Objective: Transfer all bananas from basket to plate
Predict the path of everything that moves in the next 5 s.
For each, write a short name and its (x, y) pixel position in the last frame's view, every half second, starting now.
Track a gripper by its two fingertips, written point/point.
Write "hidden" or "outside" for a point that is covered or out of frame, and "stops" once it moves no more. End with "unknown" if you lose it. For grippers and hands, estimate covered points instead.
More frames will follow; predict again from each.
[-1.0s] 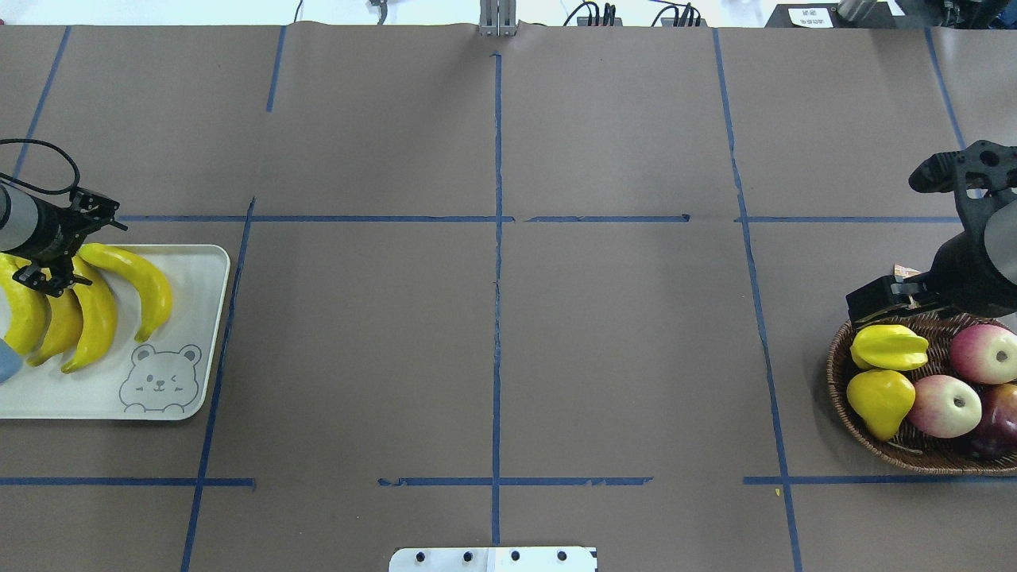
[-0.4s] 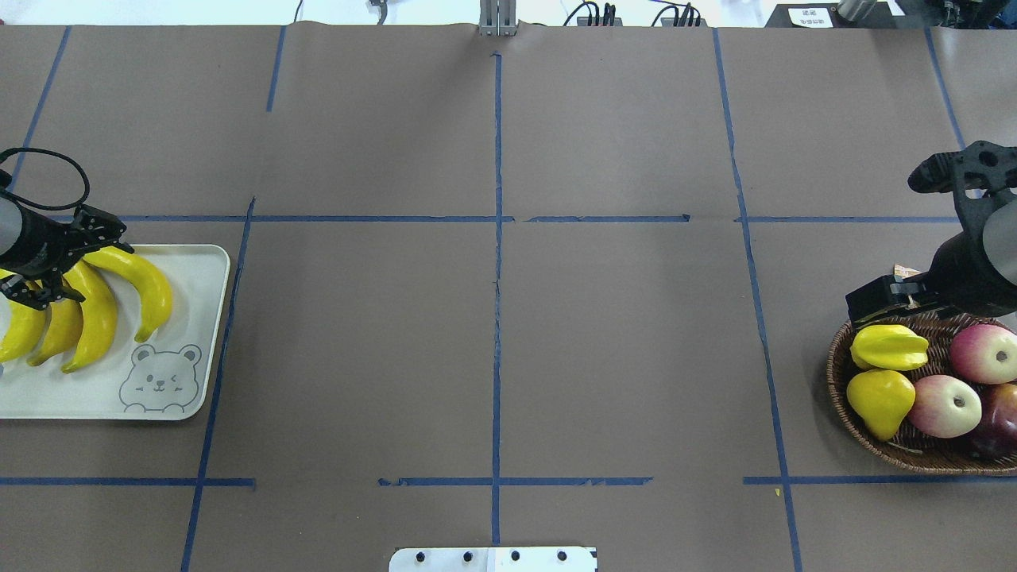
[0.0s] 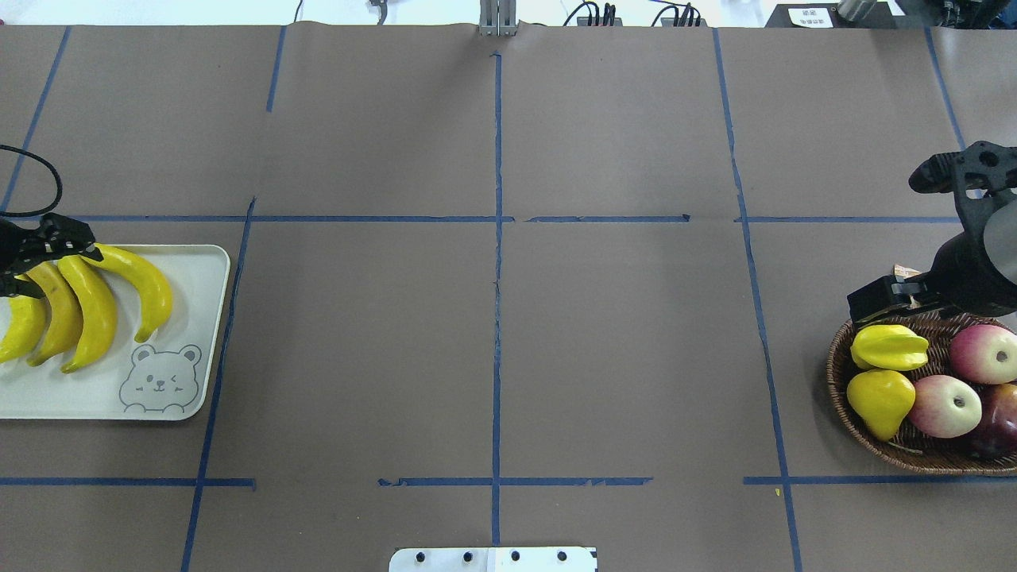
robot's left gripper: (16, 289)/(76, 261) outside outside outside outside outside outside outside outside stops
robot's right gripper: (858, 319)/(938, 310) (894, 303)/(973, 291) (1008, 290)/outside outside outside outside outside outside outside outside outside

